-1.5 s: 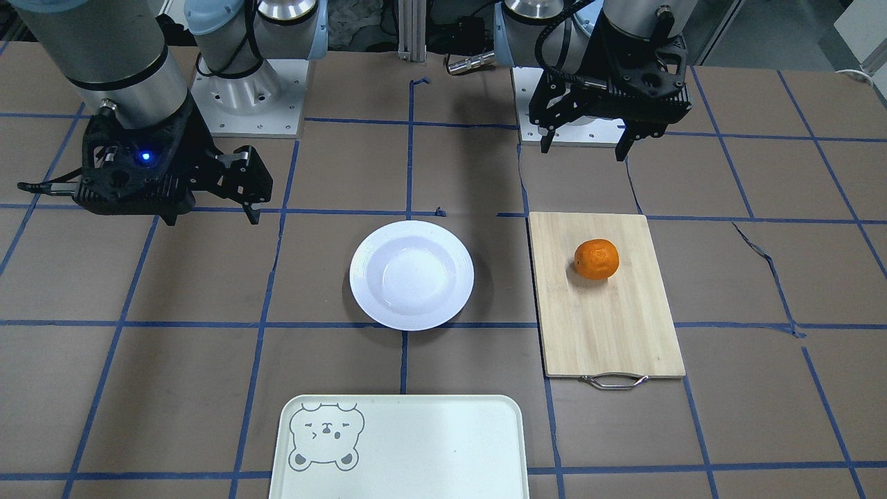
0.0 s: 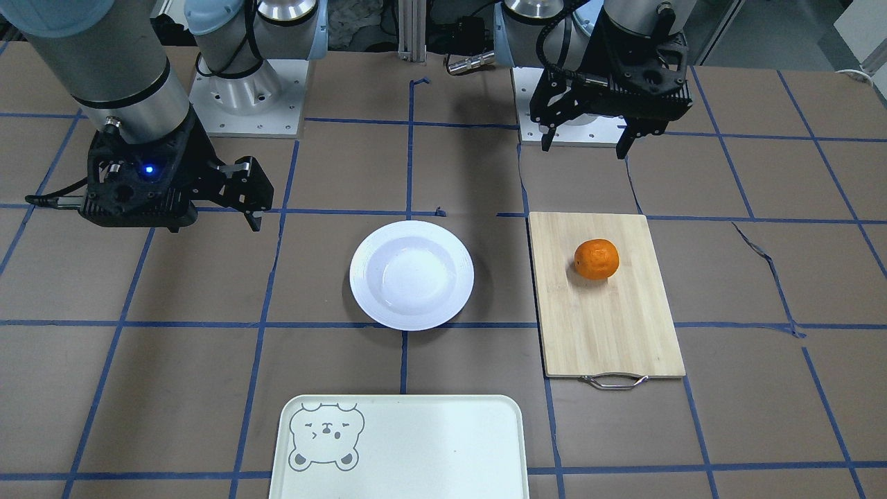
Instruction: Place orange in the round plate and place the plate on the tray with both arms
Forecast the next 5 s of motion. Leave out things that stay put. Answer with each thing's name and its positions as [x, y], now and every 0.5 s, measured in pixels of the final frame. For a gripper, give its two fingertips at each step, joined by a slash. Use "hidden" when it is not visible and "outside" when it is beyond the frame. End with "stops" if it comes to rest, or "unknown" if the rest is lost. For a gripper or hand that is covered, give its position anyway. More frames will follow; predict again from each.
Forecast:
orange: [596, 259] [596, 259] [596, 259] [596, 259] [596, 259] [596, 259] [598, 260] [569, 261] [512, 263] [456, 264] [419, 268]
robot's left gripper: [615, 154]/[548, 147] [618, 152]/[552, 146] [630, 170]/[567, 167] [646, 214]/[593, 218] [639, 256]/[593, 262] [621, 268]/[579, 273] [612, 261]/[573, 266] [614, 270]/[579, 273] [553, 274]/[516, 276] [456, 263]/[419, 266] [429, 264]/[393, 267]

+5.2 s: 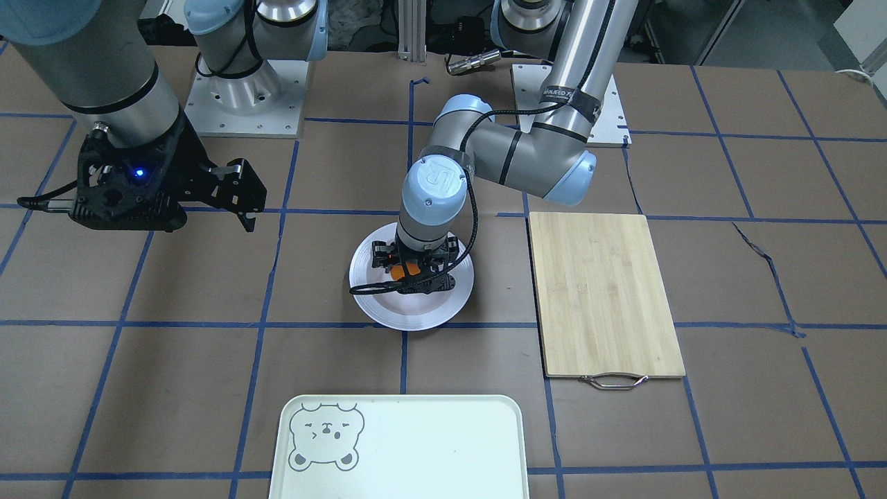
orange: [407, 270] [407, 272] [407, 275] [407, 276] [407, 276] [407, 276] [411, 276] [417, 277] [419, 278] [391, 333] [359, 396]
white round plate: [412, 274] [412, 274] [412, 274] [412, 274] [412, 274] [412, 274] [414, 274] [418, 274] [419, 275] [391, 329] [358, 392]
robot's left gripper: [430, 264]/[390, 267] [442, 260]/[393, 265] [507, 214]/[448, 217] [574, 166]/[510, 165] [603, 180]/[539, 178] stops
robot's right gripper: [249, 226]/[176, 226] [253, 228]/[183, 229] [313, 243]/[259, 250] [360, 263]/[321, 275] [377, 266]/[345, 278] [383, 263]/[355, 276] [389, 260]/[369, 268] [384, 263]/[379, 265] [379, 264]/[377, 265] [361, 259]/[359, 260] [311, 340]/[309, 340]

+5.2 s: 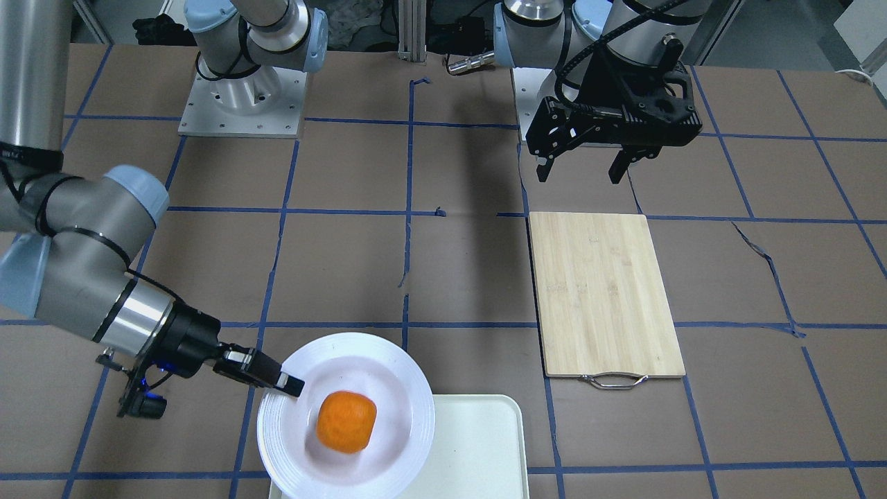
orange: [346, 421] [383, 431] [409, 439] [413, 443] [412, 447] [403, 452] [393, 458] [385, 462] stops
white round plate: [345, 417] [376, 439] [398, 456] stops
robot's right gripper: [303, 389]/[301, 389] [337, 446]/[334, 446] [352, 450]/[350, 449] [355, 454]/[353, 453] [346, 458]/[327, 445] [310, 418]/[275, 404] [248, 269]/[184, 261] [207, 177]/[134, 164] [217, 166]/[143, 154] [211, 162]/[132, 155] [204, 172]/[122, 166]

